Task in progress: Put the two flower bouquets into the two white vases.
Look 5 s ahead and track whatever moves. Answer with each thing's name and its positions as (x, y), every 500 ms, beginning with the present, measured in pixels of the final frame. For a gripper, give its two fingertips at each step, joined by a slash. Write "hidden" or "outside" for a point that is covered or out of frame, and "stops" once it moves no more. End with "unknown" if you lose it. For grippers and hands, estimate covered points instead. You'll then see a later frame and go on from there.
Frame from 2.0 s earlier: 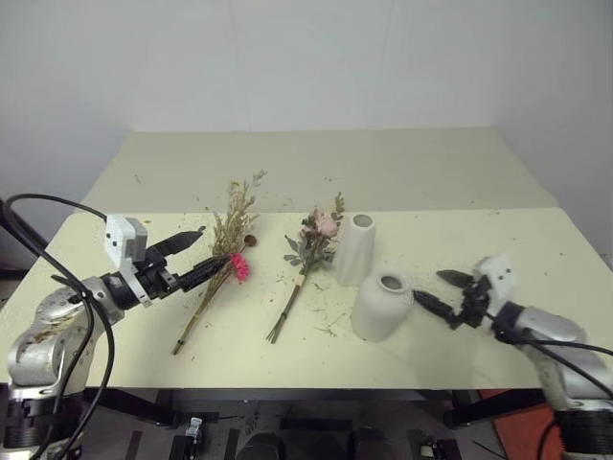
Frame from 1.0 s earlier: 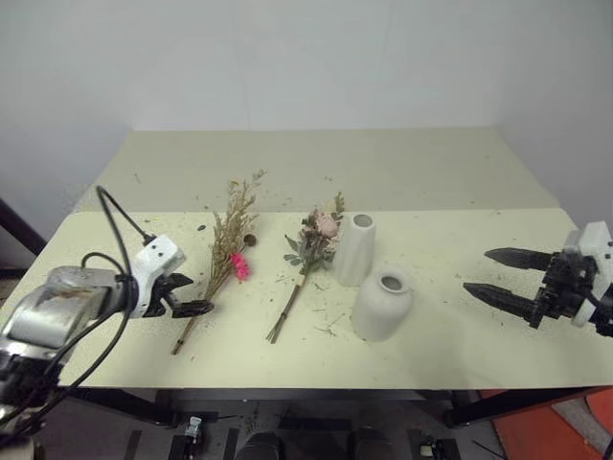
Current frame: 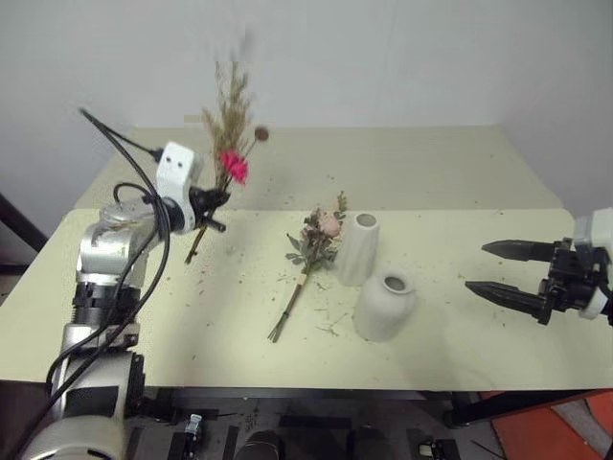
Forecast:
dried grass bouquet with magenta daisy: (227, 153) (302, 88) (388, 57) (414, 84) (414, 88) (410, 87) (407, 85) (405, 94) (402, 96) (393, 95) (388, 103)
left gripper: (227, 192)/(231, 195) (309, 132)/(314, 135) (395, 93)/(400, 96) (418, 125)/(423, 127) (420, 126)/(425, 128) (417, 123)/(422, 126) (414, 120)/(420, 123) (411, 130)/(417, 133) (408, 132)/(414, 135) (401, 131)/(407, 134) (395, 138)/(400, 141)
right gripper: (482, 247)/(465, 283) (492, 248)/(470, 281) (502, 250)/(475, 282) (501, 253)/(473, 284) (500, 252)/(471, 283) (501, 253)/(472, 282) (502, 251)/(472, 280) (502, 250)/(471, 279) (501, 249)/(470, 278) stops

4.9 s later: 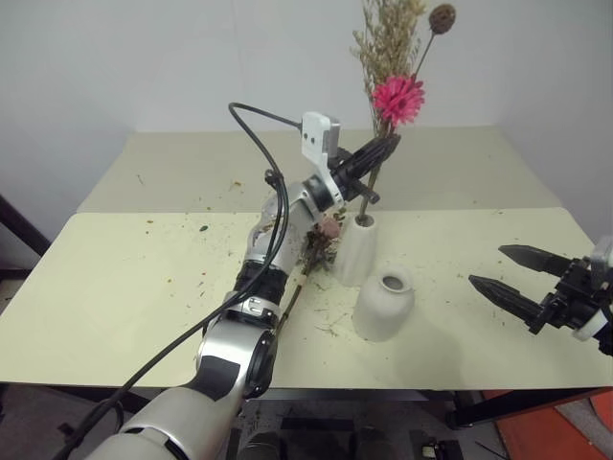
dried grass bouquet with magenta daisy: (388, 99) (388, 119) (383, 137) (379, 154) (376, 165) stops
pale pink rose bouquet: (311, 255) (311, 255) (311, 255) (311, 255) (311, 255) (311, 255) (302, 240) (264, 126) (267, 70) (366, 77) (426, 86)
left gripper: (396, 134)/(401, 137) (391, 153)/(397, 156) (354, 178)/(367, 187) (316, 202)/(337, 217) (290, 248)/(313, 268) (306, 276)/(318, 288) (293, 254)/(301, 259) (271, 163)/(276, 166) (287, 119)/(294, 121) (377, 129)/(385, 132) (430, 140)/(438, 143)
right gripper: (498, 247)/(468, 277) (493, 248)/(465, 276) (493, 247)/(465, 276) (493, 247)/(465, 276) (492, 247)/(466, 279) (485, 243)/(462, 279) (483, 246)/(461, 283) (487, 246)/(465, 280) (494, 247)/(472, 279) (498, 257)/(487, 293) (503, 260)/(493, 297)

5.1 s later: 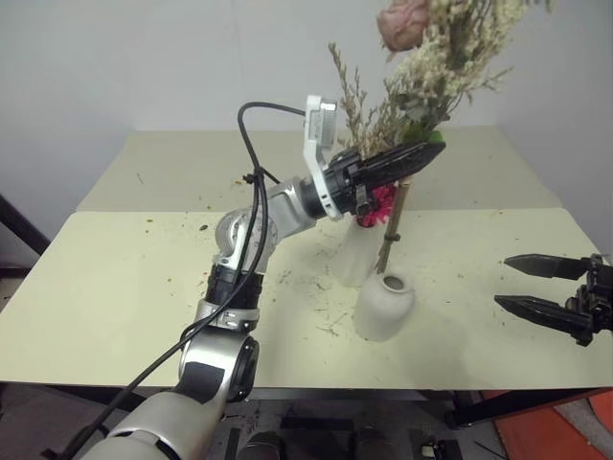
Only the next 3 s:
pale pink rose bouquet: (436, 88) (452, 113) (462, 144) (440, 159) (407, 171) (412, 196) (415, 196)
left gripper: (439, 142)/(446, 145) (445, 170)/(453, 174) (445, 207)/(454, 211) (424, 211)/(451, 231) (388, 218)/(423, 254) (366, 244)/(382, 285) (306, 253)/(311, 285)
right gripper: (504, 261)/(494, 297) (504, 262)/(491, 298) (506, 263)/(490, 297) (506, 260)/(490, 295) (508, 256)/(490, 289) (503, 255)/(486, 287) (499, 257)/(482, 289)

